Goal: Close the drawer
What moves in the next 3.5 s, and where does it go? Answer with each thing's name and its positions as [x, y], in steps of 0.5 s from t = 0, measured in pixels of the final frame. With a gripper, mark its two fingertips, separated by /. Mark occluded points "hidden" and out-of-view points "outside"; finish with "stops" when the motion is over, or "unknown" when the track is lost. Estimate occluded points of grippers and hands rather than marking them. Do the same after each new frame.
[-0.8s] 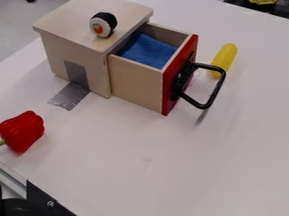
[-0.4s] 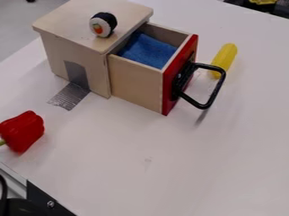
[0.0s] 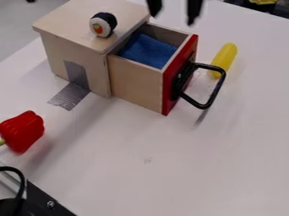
wooden drawer with red front: [154, 69] [154, 69] [154, 69] [154, 69] [155, 68] [144, 65] [105, 51] [103, 51]
black robot gripper: [154, 16]/[190, 25] [190, 55]/[225, 64] [194, 76]/[228, 85] [195, 76]/[228, 85] [195, 77]/[229, 87] [181, 77]/[213, 88] [131, 69]/[163, 80] [128, 71]/[158, 83]

